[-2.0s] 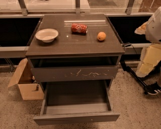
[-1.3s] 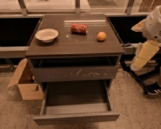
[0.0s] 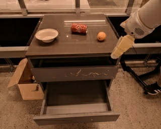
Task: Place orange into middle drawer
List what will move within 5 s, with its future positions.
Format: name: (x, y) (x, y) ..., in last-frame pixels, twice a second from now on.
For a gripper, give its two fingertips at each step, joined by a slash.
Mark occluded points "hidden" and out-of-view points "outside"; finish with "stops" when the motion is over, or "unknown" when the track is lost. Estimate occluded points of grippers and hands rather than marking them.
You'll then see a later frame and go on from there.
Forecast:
orange: (101, 36) (101, 36) (101, 36) (101, 36) (101, 36) (101, 36) (101, 36) (101, 36) (100, 34) (97, 32) (94, 34)
robot gripper with yellow fingers: (113, 57)/(120, 25) (110, 52)/(119, 23) (105, 47)/(115, 23) (100, 45)/(112, 25) (97, 43)/(110, 27) (96, 42)/(109, 28) (94, 41)/(106, 29) (95, 38)/(99, 33) (94, 36)/(98, 30) (92, 35)/(95, 28) (89, 37)/(91, 29)

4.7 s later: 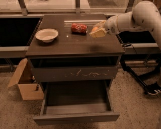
orange: (96, 32) (93, 35) (88, 43) (84, 50) (83, 51) (78, 59) (76, 68) (74, 75) (73, 76) (73, 85) (73, 90)
robot gripper with yellow fingers: (90, 35)/(93, 27) (88, 38)/(90, 30) (83, 46)/(84, 38) (79, 54)/(80, 45) (78, 56)/(78, 46) (73, 65)/(73, 54) (71, 73)/(71, 63) (69, 80)/(69, 70) (68, 81)/(69, 72) (68, 90)/(69, 81) (68, 94)/(69, 86)

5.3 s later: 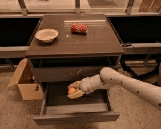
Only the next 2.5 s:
orange: (72, 92) (72, 94) (74, 97) (75, 99) (75, 101) (76, 102)
robot gripper with yellow fingers: (68, 96)/(68, 87) (68, 99)/(69, 90) (70, 101)/(71, 93) (70, 103)/(72, 95) (71, 104)/(73, 96) (72, 105)/(74, 94)

